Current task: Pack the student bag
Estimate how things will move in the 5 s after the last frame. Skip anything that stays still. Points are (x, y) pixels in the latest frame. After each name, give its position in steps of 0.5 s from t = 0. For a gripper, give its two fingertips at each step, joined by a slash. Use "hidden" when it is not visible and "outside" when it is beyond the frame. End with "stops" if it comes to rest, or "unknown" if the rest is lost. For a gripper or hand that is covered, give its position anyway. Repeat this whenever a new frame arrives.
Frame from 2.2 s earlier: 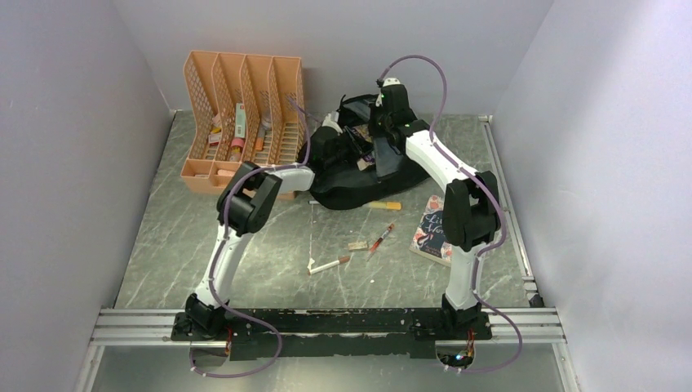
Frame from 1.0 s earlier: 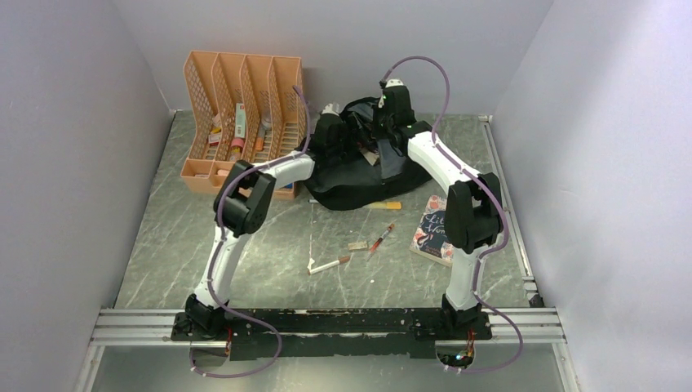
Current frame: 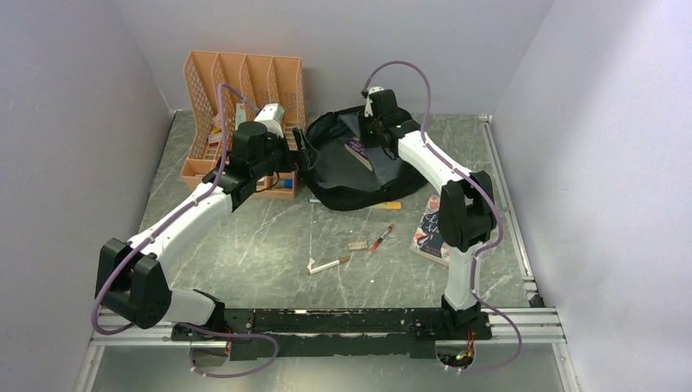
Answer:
floral Little Women book: (440, 231) (440, 231) (440, 231) (439, 231) (432, 225) (428, 220) stops
robot's left gripper: (292, 155)/(318, 154) (294, 149)/(319, 152) (302, 157)/(325, 162) (306, 160)/(328, 166) (321, 174)/(340, 181) (370, 205)/(387, 215) (394, 211)/(413, 217) (400, 212)/(418, 218) (399, 219)/(417, 225) (402, 219)/(420, 225) (405, 221)/(419, 224)
robot's right gripper: (361, 141)/(368, 140) (383, 155)/(399, 156) (444, 195)/(462, 212) (448, 223)/(464, 242) (438, 227)/(448, 238) (441, 228)/(441, 228) (442, 228)/(443, 229) (440, 229)/(447, 237) (442, 230)/(444, 234) stops

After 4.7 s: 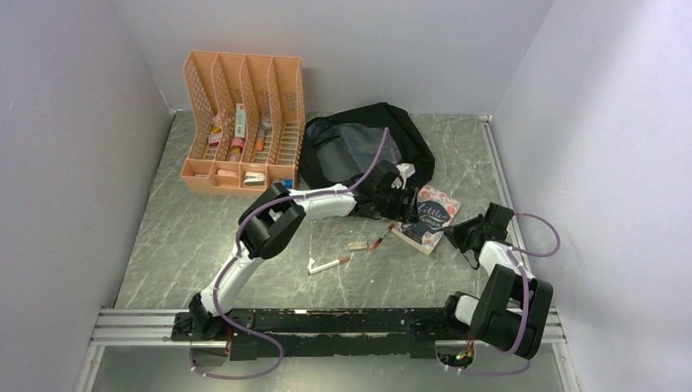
floral Little Women book: (427, 220) (427, 220) (430, 217) (414, 192) (393, 161) (372, 144) (365, 159) (358, 175) (355, 175) (353, 179) (355, 169)
robot's left gripper: (403, 220)/(420, 225) (406, 221)/(420, 223) (419, 227)/(426, 228) (425, 229)/(429, 230) (401, 176)/(405, 178) (343, 158)/(347, 162) (330, 177)/(332, 183) (331, 185)/(332, 191) (328, 185)/(329, 192) (325, 187)/(327, 194) (318, 156)/(322, 185)
robot's right gripper: (445, 231)/(446, 233) (445, 231)/(446, 233) (446, 231)/(446, 233) (452, 224)/(457, 236) (465, 170)/(474, 185) (410, 134)/(426, 134) (393, 128)/(405, 109) (371, 151)/(374, 120) (353, 163)/(353, 143) (347, 171)/(347, 165) (365, 159)/(365, 152)

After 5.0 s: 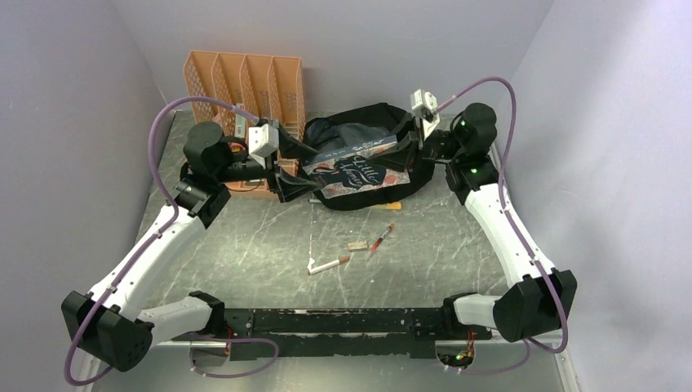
floral Little Women book: (356, 168) (350, 162) (339, 160) (337, 159) (333, 153) (290, 141) (256, 133) (256, 132) (266, 133) (281, 134) (301, 138)
robot's left gripper: (318, 156)/(321, 185) (319, 159)/(320, 181) (321, 164)/(321, 173) (319, 163)/(319, 170) (322, 167)/(322, 173) (271, 139)/(277, 140) (248, 141)/(255, 140) (249, 140)/(256, 140) (251, 139)/(258, 139) (266, 140)/(272, 140) (296, 144)/(300, 142)
robot's right gripper: (365, 158)/(365, 151) (365, 151)/(364, 144) (353, 147)/(352, 141) (350, 147)/(350, 140) (374, 122)/(391, 103) (382, 133)/(403, 127) (339, 153)/(361, 140) (350, 165)/(368, 149) (363, 157)/(367, 151) (369, 151)/(369, 151) (374, 135)/(374, 135)

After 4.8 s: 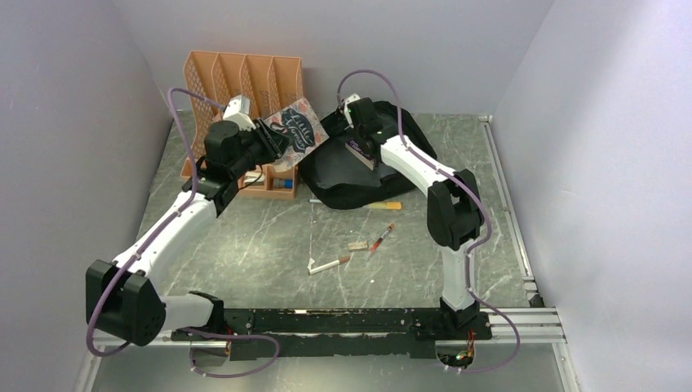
floral Little Women book: (293, 135) (318, 142) (342, 149) (354, 145) (365, 139) (374, 145) (374, 146) (373, 146) (372, 149) hidden hidden
robot's left gripper: (286, 140)/(291, 139) (312, 153)/(316, 150) (341, 155)/(344, 152) (356, 141)/(358, 137) (376, 128)/(378, 125) (383, 131)/(386, 128) (373, 144)/(387, 131) (349, 150)/(365, 136) (325, 151)/(342, 141) (295, 161)/(319, 156) (303, 156)/(327, 150)
robot's right gripper: (372, 141)/(372, 141) (372, 136)/(372, 136) (376, 133)/(376, 133) (376, 136)/(376, 136) (376, 137)/(376, 137) (381, 139)/(381, 139) (383, 139)/(383, 139) (385, 142)/(385, 142) (381, 150)/(381, 150) (367, 174)/(369, 174) (363, 181)/(365, 180)

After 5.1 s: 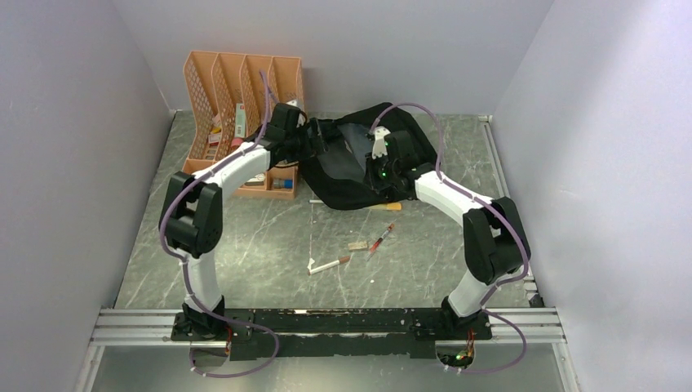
robot's left gripper: (304, 157)/(328, 150) (318, 170)/(331, 167) (322, 179)/(322, 179) (322, 179)/(322, 179) (322, 179)/(322, 179) (323, 177)/(323, 177) (328, 175)/(328, 175) (322, 177)/(322, 177) (317, 180)/(317, 180) stops
robot's right gripper: (364, 181)/(366, 180) (370, 173)/(376, 171) (380, 152)/(398, 148) (392, 139)/(411, 135) (385, 139)/(398, 134) (389, 139)/(389, 139) (371, 132)/(371, 132) (334, 160)/(338, 157) (338, 171)/(344, 167) (357, 154)/(364, 151) (352, 184)/(358, 182)

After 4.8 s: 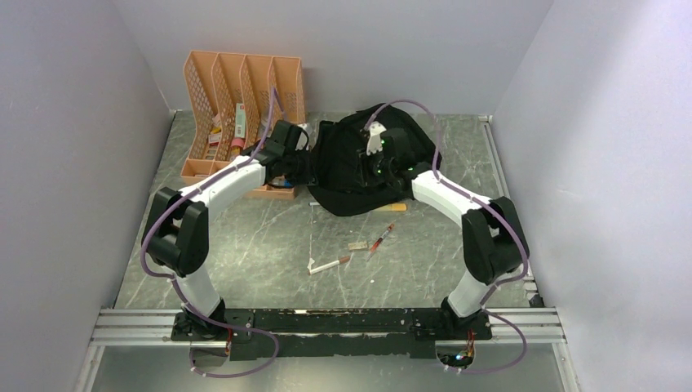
black backpack: (372, 161) (378, 165) (377, 172) (374, 183) (373, 183) (371, 183) stops
thin white pen: (327, 204) (338, 212) (346, 224) (352, 238) (353, 238) (353, 238) (353, 238) (353, 238) (353, 239) stops
robot's left gripper: (317, 183)/(317, 183) (333, 194)/(333, 194) (351, 213)/(351, 213) (343, 228)/(345, 228) (316, 183)/(334, 185) (315, 142)/(328, 143) (324, 145)/(334, 147) (329, 151)/(336, 152) (332, 156)/(333, 156) (329, 154)/(329, 154) (325, 155)/(325, 155)
robot's right gripper: (354, 177)/(360, 174) (359, 175)/(367, 172) (384, 161)/(394, 160) (385, 161)/(397, 161) (381, 161)/(394, 161) (371, 169)/(382, 168) (365, 177)/(374, 176) stops

